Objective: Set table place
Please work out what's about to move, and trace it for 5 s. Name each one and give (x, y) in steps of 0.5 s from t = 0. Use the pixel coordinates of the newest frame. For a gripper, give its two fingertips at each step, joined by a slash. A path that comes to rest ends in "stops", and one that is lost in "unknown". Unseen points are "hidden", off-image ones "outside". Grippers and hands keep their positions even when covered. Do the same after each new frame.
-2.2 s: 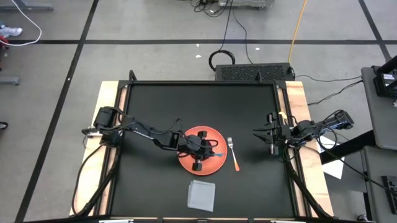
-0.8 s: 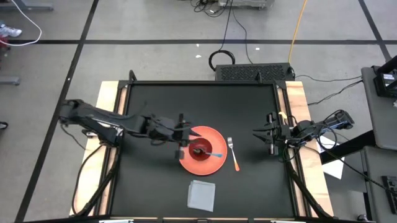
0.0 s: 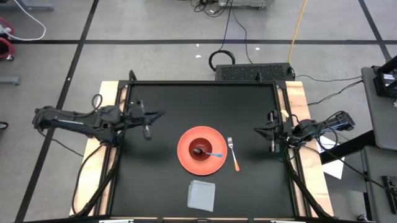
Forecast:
left gripper: (165, 112)/(164, 113) (161, 116)/(161, 117) (157, 116)/(157, 118) (153, 120)/(153, 121) (153, 124)/(153, 125) stops

